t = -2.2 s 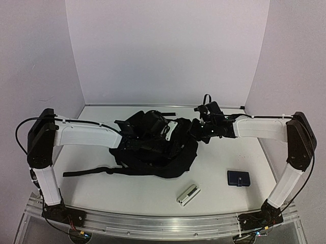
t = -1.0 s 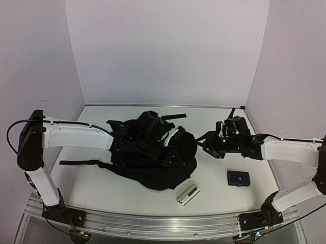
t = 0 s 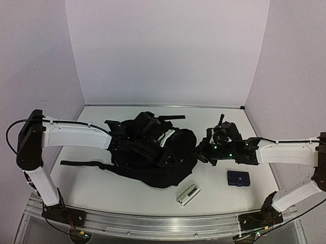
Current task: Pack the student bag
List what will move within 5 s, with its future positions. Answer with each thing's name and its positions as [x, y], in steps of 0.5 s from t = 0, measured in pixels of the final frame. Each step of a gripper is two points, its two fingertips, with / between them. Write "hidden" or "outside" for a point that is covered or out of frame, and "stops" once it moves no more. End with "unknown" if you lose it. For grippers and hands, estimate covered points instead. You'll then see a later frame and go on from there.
black backpack: [154, 151] [161, 147] [164, 144] [165, 141] [163, 141] [163, 141] [165, 142] [165, 144] stops
robot's left gripper: [178, 165]/[178, 165] [162, 169]/[162, 169] [146, 164]/[147, 164] [139, 156]/[142, 156] [117, 128]/[132, 126] [120, 131]/[131, 130] [127, 144]/[131, 144] [129, 150]/[139, 151] [122, 132]/[135, 130] [125, 138]/[135, 136] [134, 157]/[140, 156]
robot's right gripper: [191, 152]/[191, 153] [205, 138]/[205, 138] [209, 134]/[209, 134] [207, 132]/[207, 132] [201, 127]/[212, 133] [200, 139]/[209, 144] [195, 136]/[197, 137] [187, 111]/[199, 115] [199, 127]/[212, 133] [196, 145]/[203, 149] [190, 131]/[193, 132]

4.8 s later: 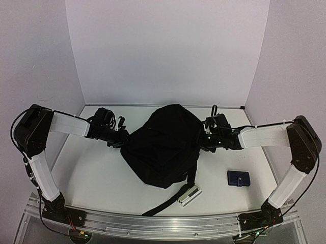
robot's left gripper: [128, 144]/[134, 142] [136, 159]/[143, 157] [120, 133]/[131, 126] [128, 142]/[137, 136] [132, 143]/[138, 140] [135, 143]/[136, 142] [135, 141]/[135, 141] stops
robot's right gripper: [193, 142]/[195, 144] [185, 121]/[192, 124] [177, 111]/[188, 115] [142, 145]/[151, 148] [138, 146]/[145, 150] [137, 145]/[142, 147] [141, 146]/[141, 146] [156, 144]/[157, 144] [168, 142]/[170, 143] [145, 137]/[155, 136] [149, 143]/[154, 142]

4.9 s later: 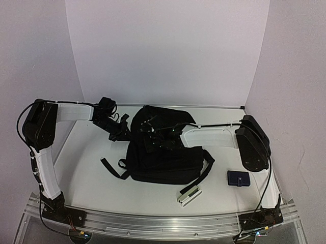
black backpack: [164, 146] [164, 146] [163, 146] [161, 145] [159, 144] [157, 144] [156, 144] [155, 146] stops
robot's left gripper: [133, 140]/[133, 139] [133, 140]/[133, 139] [131, 138]/[132, 137] [130, 136]/[131, 136] [128, 135]/[129, 135] [127, 136]/[127, 136] [124, 146]/[125, 145] [143, 163]/[151, 163] [143, 130]/[162, 131] [140, 140]/[153, 145] [145, 143]/[145, 143]
robot's right gripper: [148, 143]/[155, 142] [154, 144]/[155, 144] [181, 139]/[181, 139] [190, 138]/[195, 138] [188, 147]/[197, 148] [183, 154]/[187, 155] [184, 142]/[184, 142] [179, 120]/[185, 121] [189, 116]/[201, 118] [192, 120]/[204, 124] [172, 131]/[185, 133]

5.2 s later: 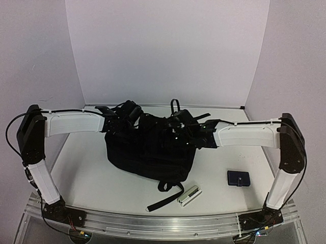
black backpack: [153, 147] [151, 147] [151, 147] [151, 148] [151, 148] [151, 149] [160, 150] stops
robot's left gripper: [141, 142]/[142, 142] [142, 141]/[142, 141] [142, 142]/[142, 142] [144, 142]/[144, 142] [148, 142]/[148, 142] [147, 142]/[147, 142] [158, 145]/[158, 145] [150, 150]/[150, 150] stops
robot's right gripper: [160, 140]/[172, 141] [147, 147]/[161, 148] [161, 147]/[166, 147] [173, 140]/[176, 140] [181, 142]/[198, 145] [187, 151]/[188, 151] [197, 136]/[199, 137] [172, 127]/[187, 126] [160, 140]/[174, 138] [158, 146]/[172, 144] [166, 147]/[174, 147]

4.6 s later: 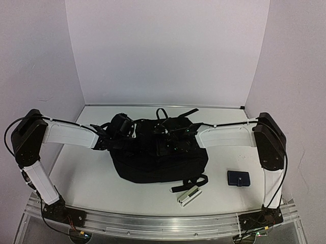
white stapler: [190, 196] [190, 196] [190, 196] [190, 196] [190, 196] [190, 196] [190, 196] [188, 195] [177, 174] [167, 148] [164, 132]
robot's left gripper: [149, 150]/[150, 150] [149, 150]/[149, 150] [151, 147]/[155, 146] [153, 139]/[161, 139] [166, 177]/[175, 188] [175, 188]/[184, 202] [184, 193]/[191, 206] [182, 195]/[186, 201] [172, 184]/[177, 190] [143, 144]/[148, 146] [156, 140]/[162, 141]
robot's right gripper: [158, 149]/[172, 147] [170, 146]/[174, 146] [178, 141]/[178, 141] [180, 132]/[180, 132] [179, 130]/[179, 130] [179, 130]/[179, 130] [179, 130]/[179, 130] [179, 130]/[180, 130] [182, 129]/[182, 130] stops

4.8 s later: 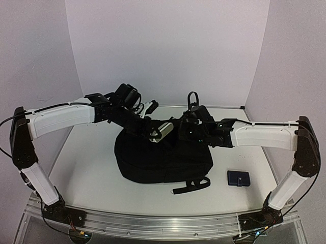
white stapler: [161, 132] [169, 132] [175, 133] hidden hidden hidden hidden hidden hidden hidden hidden
navy blue wallet: [238, 178] [238, 178] [238, 178] [238, 178] [238, 178] [238, 178] [238, 178] [233, 172] [234, 168] [234, 168] [231, 163]
robot's left gripper: [154, 136]/[160, 137] [160, 142]/[166, 142] [171, 135]/[176, 134] [170, 136]/[179, 135] [144, 125]/[158, 124] [128, 132]/[143, 130] [126, 134]/[140, 132] [124, 132]/[138, 129] [121, 130]/[135, 128] stops
robot's right gripper: [183, 130]/[183, 130] [182, 130]/[182, 130] [180, 130]/[180, 130] [179, 130]/[179, 130] [182, 123]/[198, 127] [228, 144]/[244, 155] [240, 161]/[250, 176] [228, 152]/[238, 165] [229, 144]/[243, 156] [229, 161]/[245, 171] [226, 169]/[243, 176]

